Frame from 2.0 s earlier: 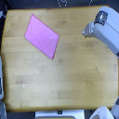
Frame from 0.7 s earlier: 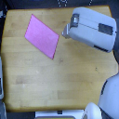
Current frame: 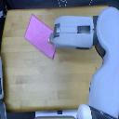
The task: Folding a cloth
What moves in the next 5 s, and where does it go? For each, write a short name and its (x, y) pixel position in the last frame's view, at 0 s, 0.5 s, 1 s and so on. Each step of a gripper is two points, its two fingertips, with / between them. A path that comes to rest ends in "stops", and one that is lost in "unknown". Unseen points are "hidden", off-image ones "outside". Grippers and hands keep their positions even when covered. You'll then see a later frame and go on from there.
pink cloth: (42, 37) (42, 37) (42, 37) (42, 37) (42, 37) (42, 37) (43, 37) (44, 37) (46, 37) (47, 36) (44, 35)
robot gripper: (53, 44)/(64, 44) (50, 45)/(61, 45) (51, 45)/(62, 45) (51, 44)/(62, 45) (52, 44)/(61, 45) (54, 45)/(59, 45) (55, 46)/(56, 46) (56, 45)/(57, 45) (58, 41)/(59, 41) (59, 36)/(60, 36) (49, 33)/(50, 33)

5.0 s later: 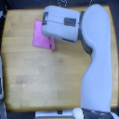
pink cloth: (44, 35) (38, 35) (34, 33) (33, 32) (33, 31) stops
robot gripper: (49, 33)/(50, 33) (33, 34)/(34, 34) (27, 29)/(28, 29) (25, 25)/(26, 26) (25, 24)/(26, 24) (23, 23)/(26, 23) (21, 23)/(29, 24) (21, 24)/(32, 25) (22, 18)/(34, 19) outside outside

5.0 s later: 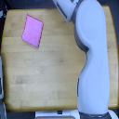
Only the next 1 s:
robot gripper: outside (60, 4)/(72, 4) (76, 12)/(88, 13)

